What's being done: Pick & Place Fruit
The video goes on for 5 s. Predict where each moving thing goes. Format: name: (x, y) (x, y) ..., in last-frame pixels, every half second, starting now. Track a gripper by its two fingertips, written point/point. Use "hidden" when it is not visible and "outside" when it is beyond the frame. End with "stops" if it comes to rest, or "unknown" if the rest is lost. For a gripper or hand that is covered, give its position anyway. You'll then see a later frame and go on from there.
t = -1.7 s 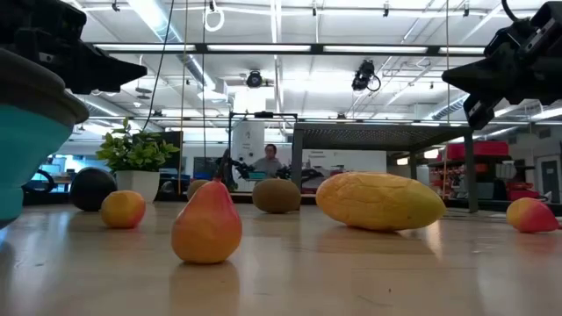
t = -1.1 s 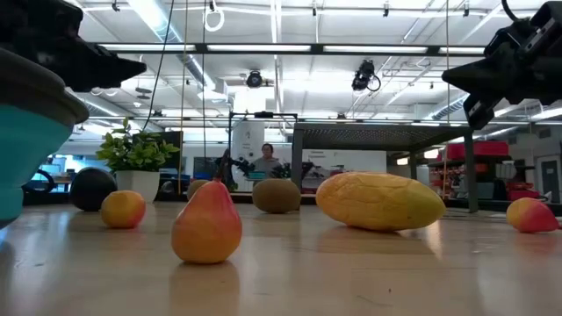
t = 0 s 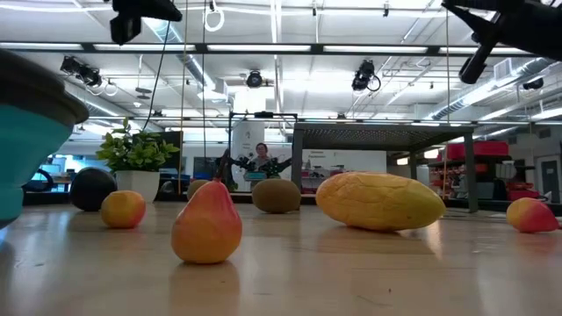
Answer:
teal collapsible bowl: (22, 132) (22, 132) (22, 132) (15, 118) (83, 26) (259, 11) (327, 57) (318, 104) stops
robot's left gripper: (180, 22)/(181, 22) (97, 92)/(68, 74) (65, 161)/(13, 150) (19, 169)/(2, 166) (83, 29)/(82, 27) (304, 5)/(305, 5) (300, 88)/(301, 88) (288, 116)/(290, 114) (286, 119)/(291, 115) (284, 120)/(297, 109) (259, 96)/(273, 82)
robot's right gripper: (441, 4)/(441, 4) (440, 4)/(440, 4) (441, 1)/(441, 1) (441, 2)/(441, 2) outside outside outside outside outside outside outside

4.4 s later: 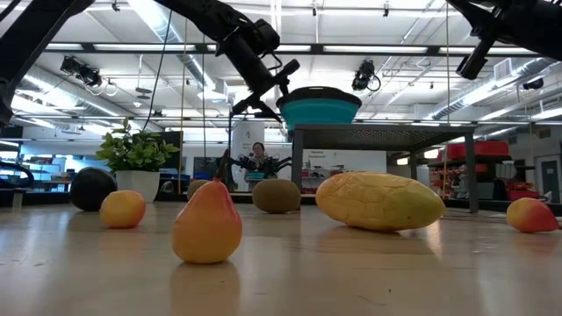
knife with grey handle: hidden hidden hidden hidden hidden hidden hidden hidden hidden (554, 205) (511, 129)
robot's left gripper: (282, 122)/(295, 112) (272, 102)/(286, 88) (227, 69)/(240, 61) (220, 94)/(234, 88) (214, 100)/(228, 93) (220, 97)/(236, 86) (219, 96)/(236, 84) (220, 94)/(237, 82) stops
robot's right gripper: outside outside (459, 64)/(459, 64) (549, 162)/(549, 164) (556, 197)/(553, 202) (540, 224)/(539, 226) (540, 234)/(531, 231) (535, 237)/(529, 234) (528, 232)/(526, 230) (518, 216)/(516, 216) (491, 126)/(488, 128)

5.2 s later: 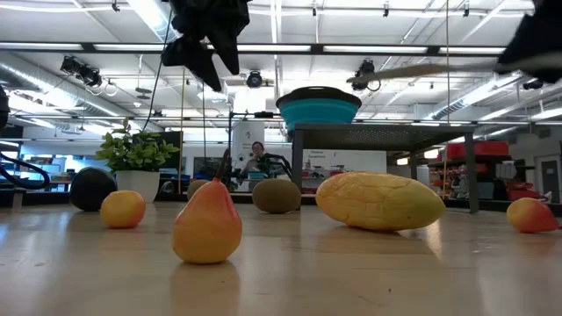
knife with grey handle: (470, 68) (464, 51) (423, 86) (411, 114) (408, 123) hidden hidden hidden hidden hidden hidden
robot's left gripper: (220, 90)/(237, 74) (245, 73)/(259, 55) (263, 61)/(275, 41) (271, 55)/(282, 34) (273, 54)/(284, 33) (273, 54)/(283, 33) (273, 54)/(283, 32) (239, 75)/(246, 59) (228, 151)/(233, 139) (266, 165)/(285, 167) (273, 192)/(291, 196)
robot's right gripper: (500, 62)/(497, 68) (453, 56)/(456, 59) (421, 89)/(425, 90) (405, 121)/(409, 121) (402, 133)/(406, 133) (400, 135)/(407, 136) (414, 118)/(428, 120) outside/(462, 21) outside/(555, 74) outside (560, 39)/(553, 61)

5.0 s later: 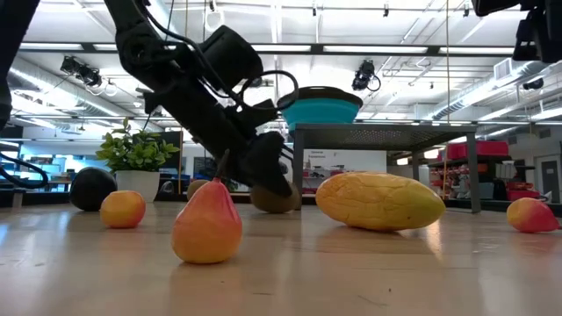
brown kiwi: (275, 196) (277, 196) (240, 102) hidden (320, 75) hidden hidden hidden hidden hidden hidden
robot's left gripper: (273, 192)/(291, 196) (274, 199)/(289, 203) (245, 112)/(244, 100) outside (315, 71)/(329, 65) (310, 108)/(326, 99) (312, 111)/(327, 106) (315, 115)/(332, 110) (328, 90)/(344, 79) (275, 54)/(283, 41) (204, 89)/(217, 68)
robot's right gripper: (560, 39)/(553, 61) (554, 39)/(548, 60) (537, 44)/(533, 64) (485, 51)/(483, 66) (467, 46)/(468, 62) (463, 42)/(464, 58) (464, 43)/(465, 59) (468, 41)/(469, 58) (457, 36)/(458, 53) outside/(446, 23) (435, 66)/(424, 108)

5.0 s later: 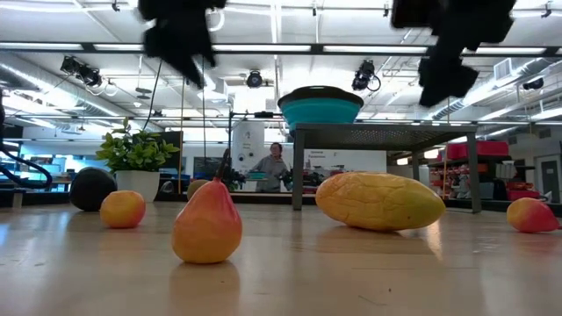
yellow mango: (380, 201) (380, 201) (382, 200) hidden hidden (311, 42) (321, 90) hidden hidden hidden hidden
robot's left gripper: (204, 89)/(217, 68) (124, 103)/(122, 80) (121, 94)/(118, 67) (132, 92)/(141, 67) (141, 89)/(154, 64) (166, 78)/(184, 51) (186, 78)/(208, 53) (187, 81)/(210, 57) (187, 82)/(209, 57) (189, 85)/(211, 61) (220, 134)/(225, 131)
robot's right gripper: (435, 66)/(424, 108) (369, 147)/(390, 180) (362, 213)/(378, 220) (351, 153)/(357, 185) outside (305, 53)/(313, 59) (319, 102)/(327, 105) (325, 118)/(334, 121) (323, 118)/(333, 122) (318, 79)/(330, 86) outside

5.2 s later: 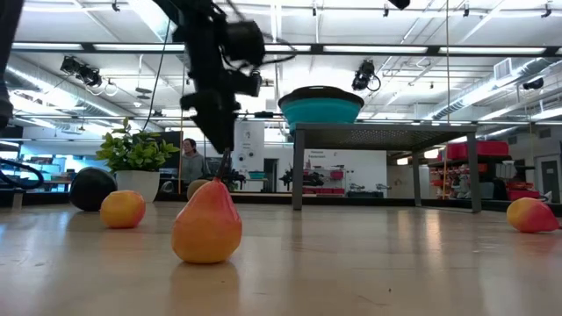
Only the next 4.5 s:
brown kiwi: (203, 194) (203, 194) (202, 193) (210, 146) hidden hidden hidden hidden hidden hidden
robot's left gripper: (232, 152)/(223, 155) (227, 174)/(209, 179) (205, 200)/(184, 208) (197, 191)/(186, 185) (291, 3)/outside outside outside outside (316, 16)/outside (250, 137)/(255, 101)

